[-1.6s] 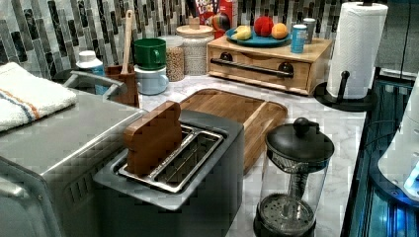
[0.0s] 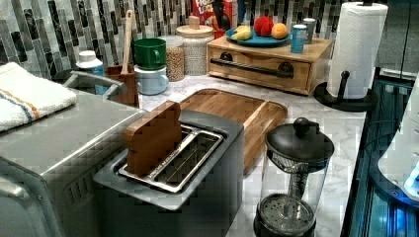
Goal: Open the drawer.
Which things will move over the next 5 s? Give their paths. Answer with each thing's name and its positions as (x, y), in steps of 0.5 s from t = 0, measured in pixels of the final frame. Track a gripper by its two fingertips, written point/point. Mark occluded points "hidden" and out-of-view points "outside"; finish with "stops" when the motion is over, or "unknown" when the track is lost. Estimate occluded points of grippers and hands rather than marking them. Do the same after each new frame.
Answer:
wooden drawer with black handle: (268, 60) (268, 60) (268, 60) (268, 60) (268, 60) (268, 60) (268, 60) (268, 60) (268, 60) (263, 65) (253, 73)
black robot gripper: (219, 25)/(240, 23) (231, 35)/(251, 29) (228, 45)/(247, 38) (229, 56)/(244, 47) (235, 63)/(248, 55) (239, 68)/(252, 58) (240, 77)/(253, 67) (243, 87)/(256, 77) (239, 86)/(255, 76) (229, 92)/(247, 82) (216, 103)/(234, 92)

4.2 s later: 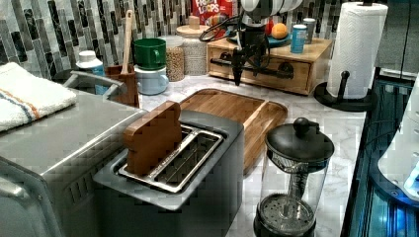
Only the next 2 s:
wooden drawer with black handle: (268, 60) (259, 68) (250, 75) (244, 80) (244, 80)
black robot gripper: (237, 86)/(255, 76) (224, 97)/(242, 86) (213, 107)/(231, 95) (206, 113)/(223, 101) (205, 113)/(223, 101)

